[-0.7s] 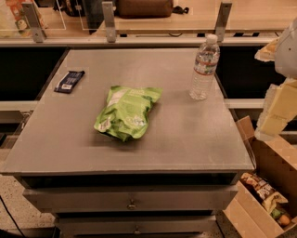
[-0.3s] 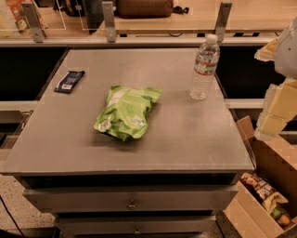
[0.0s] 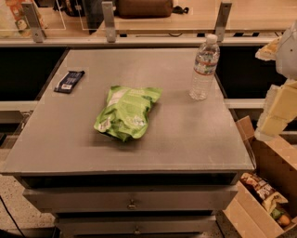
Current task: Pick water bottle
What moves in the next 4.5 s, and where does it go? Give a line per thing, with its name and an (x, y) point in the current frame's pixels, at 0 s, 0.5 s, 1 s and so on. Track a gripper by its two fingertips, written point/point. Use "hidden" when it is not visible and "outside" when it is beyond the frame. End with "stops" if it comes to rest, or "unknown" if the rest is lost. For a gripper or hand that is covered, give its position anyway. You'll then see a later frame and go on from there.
clear plastic water bottle: (205, 68) (205, 68) (205, 68) (205, 68) (205, 68) (205, 68) (205, 68) (195, 69) (190, 65) (189, 55)
robot gripper: (263, 137)/(258, 55) (242, 129)/(248, 59) (225, 118)/(241, 58) (214, 106)/(238, 54) (208, 97)/(237, 52) (199, 91)/(229, 51) (187, 85)/(212, 48) (177, 76)/(192, 53) (173, 67)/(181, 52) (173, 56)/(179, 43)

